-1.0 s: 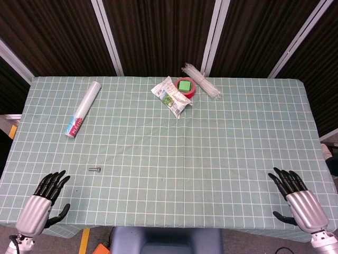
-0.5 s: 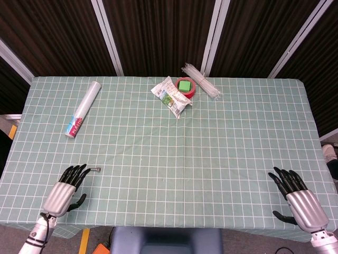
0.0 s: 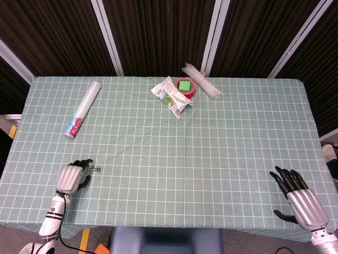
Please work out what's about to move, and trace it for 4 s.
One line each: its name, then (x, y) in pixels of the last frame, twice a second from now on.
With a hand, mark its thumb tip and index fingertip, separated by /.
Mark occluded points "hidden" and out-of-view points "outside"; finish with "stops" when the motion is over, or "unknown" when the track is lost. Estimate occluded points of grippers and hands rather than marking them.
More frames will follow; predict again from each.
small metal bolt: (95, 169) (95, 169) (95, 169) (95, 169) (96, 168) (98, 167) (101, 168) (103, 168) (104, 169)
left robot hand: (89, 176)/(92, 161) (87, 173)/(88, 166) (89, 171)/(90, 166) (90, 171)/(91, 167) (91, 170)/(91, 167) (93, 169)/(93, 166) (97, 169)/(97, 166) (100, 169)/(101, 165) (95, 175)/(99, 161)

